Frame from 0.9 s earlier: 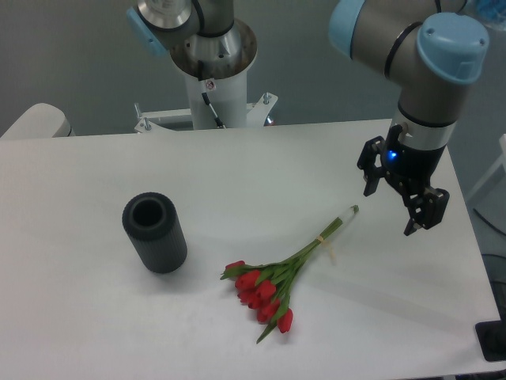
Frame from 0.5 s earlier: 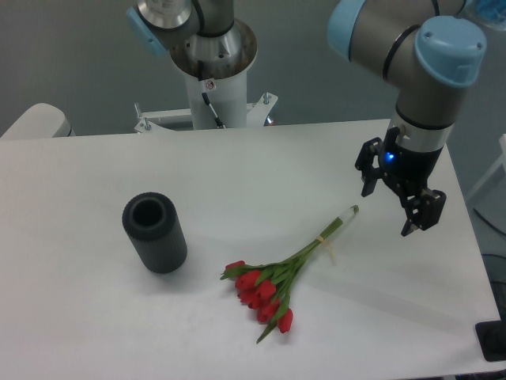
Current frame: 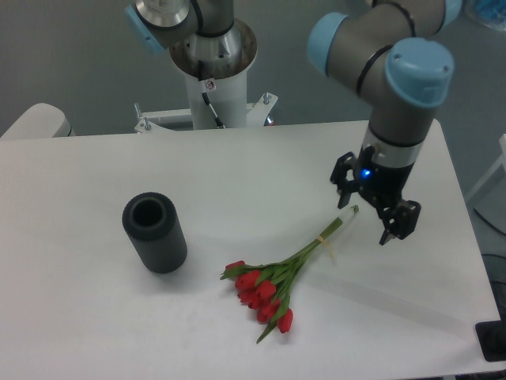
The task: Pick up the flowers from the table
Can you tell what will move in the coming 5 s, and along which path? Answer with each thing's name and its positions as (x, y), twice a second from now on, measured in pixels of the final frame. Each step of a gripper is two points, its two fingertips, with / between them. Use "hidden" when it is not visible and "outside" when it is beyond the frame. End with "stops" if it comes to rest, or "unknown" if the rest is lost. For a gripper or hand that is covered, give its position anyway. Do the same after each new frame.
red tulip bouquet: (280, 276) (280, 276) (280, 276) (280, 276) (280, 276) (279, 276) (281, 278) (283, 283) (264, 277) (233, 260) (224, 252)
gripper: (383, 240)/(344, 207) (351, 244)/(312, 220) (340, 245)/(302, 225) (325, 254)/(291, 231) (314, 265)/(284, 241) (305, 261)/(294, 252) (306, 262)/(300, 257) (315, 268)/(309, 263) (300, 261)/(293, 256) (264, 242)/(256, 237) (258, 238)/(250, 233)

